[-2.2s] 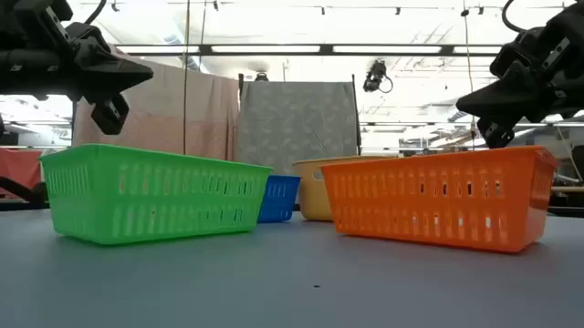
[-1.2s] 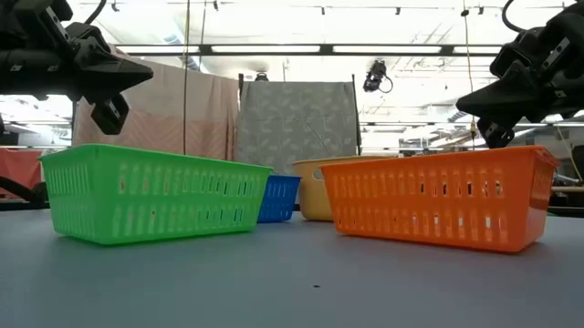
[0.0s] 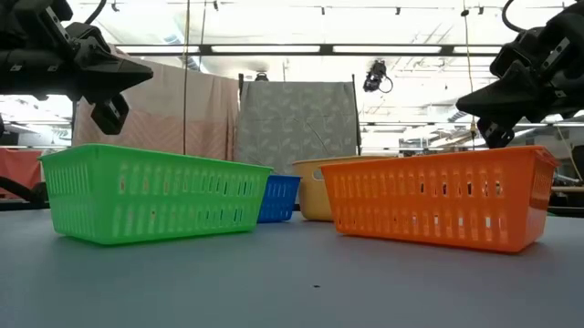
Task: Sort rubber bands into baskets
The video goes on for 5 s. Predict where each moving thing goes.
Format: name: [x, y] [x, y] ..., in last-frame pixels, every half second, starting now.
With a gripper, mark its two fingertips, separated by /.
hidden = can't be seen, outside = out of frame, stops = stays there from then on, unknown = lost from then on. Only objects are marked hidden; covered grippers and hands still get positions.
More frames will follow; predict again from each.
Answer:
robot's right gripper: [458, 105]/[456, 108] [458, 105]/[456, 108] [451, 96]/[449, 100] [425, 46]/[425, 49] [414, 113]/[416, 115] [421, 152]/[423, 153] [442, 184]/[443, 185] [447, 174]/[449, 175] [457, 199]/[468, 198] [467, 216]/[472, 214] [478, 197]/[478, 197]

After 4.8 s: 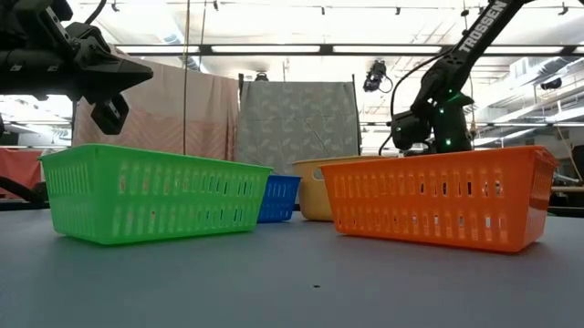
tan rubber band: hidden hidden [480, 134] [436, 110] [416, 48] [403, 22] [420, 26] [446, 96] [449, 126] [383, 189] [383, 189]
robot's right gripper: [471, 217]/[472, 217] [470, 152]/[470, 152] [456, 104]/[456, 105] [414, 65]/[414, 66] outside outside outside [447, 25]/[447, 26] [447, 47]/[446, 57] [431, 18]/[426, 66] outside

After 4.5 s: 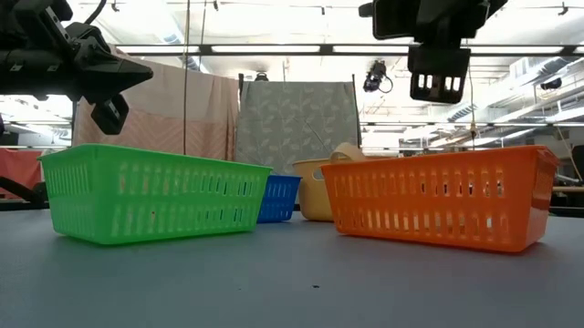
tan rubber band: hidden hidden hidden hidden hidden hidden hidden [579, 132] [578, 81] [579, 73] hidden
green rubber band: hidden hidden hidden hidden hidden hidden hidden hidden hidden [570, 216] [561, 226]
robot's right gripper: [431, 18]/[426, 66] outside outside outside outside outside outside outside outside outside outside

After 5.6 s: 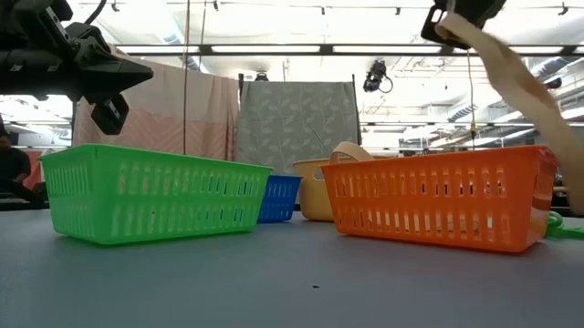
tan rubber band: [529, 105] [504, 121] [480, 140] [474, 182] stops
robot's left gripper: [151, 74]/[150, 72] [151, 75]/[150, 72] [151, 74]/[150, 72] [151, 74]/[150, 72] [151, 74]/[150, 72] [151, 48]/[150, 46] [155, 36]/[154, 33] [184, 56]/[184, 54] [184, 124]/[188, 123] [160, 189]/[172, 189] [170, 193]/[176, 194]
robot's right gripper: [457, 37]/[457, 37] [429, 20]/[429, 20] [451, 75]/[446, 84] [456, 42]/[434, 90] [318, 33]/[317, 69] [271, 19]/[281, 49] [272, 6]/[280, 40] [286, 8]/[294, 37] [294, 11]/[298, 40] [307, 28]/[309, 53] [303, 30]/[307, 54]

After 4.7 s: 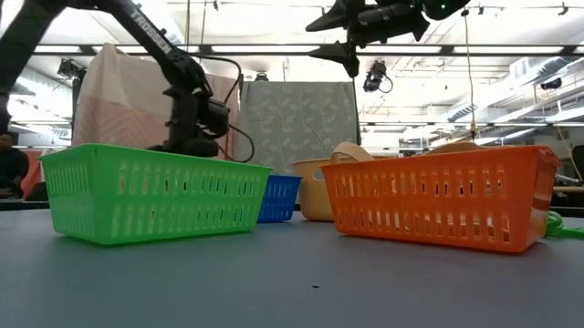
robot's left gripper: [173, 187]/[184, 188] [168, 198]/[174, 199] [165, 197]/[169, 196] [166, 196]/[170, 196] [170, 197]/[173, 198] [155, 202]/[156, 203] [166, 202]/[168, 204] [167, 203]/[168, 206] [175, 195]/[176, 197] [170, 202]/[172, 204] [168, 202]/[170, 204]

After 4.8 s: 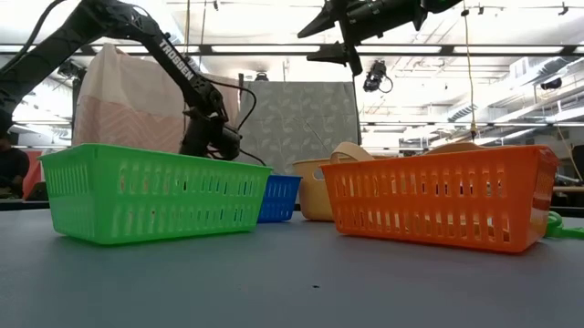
tan rubber band: hidden hidden hidden [195, 147] [197, 145] [201, 140] [199, 123] [210, 93] [260, 65] [349, 56] [393, 80]
robot's left gripper: [170, 202]/[171, 204] [171, 203]/[171, 204] [185, 177]/[185, 177] [198, 119]/[198, 119] [200, 102]/[200, 102] [204, 113]/[204, 113] [182, 99]/[182, 99] [204, 69]/[204, 69] [268, 33]/[268, 33] [355, 26]/[355, 26] [387, 43]/[387, 43]
robot's right gripper: [299, 36]/[308, 58] [299, 36]/[307, 58] [299, 31]/[306, 53] [298, 24]/[304, 47] [299, 22]/[304, 46] [299, 7]/[301, 32] outside/[299, 22] outside/[299, 20] outside outside outside

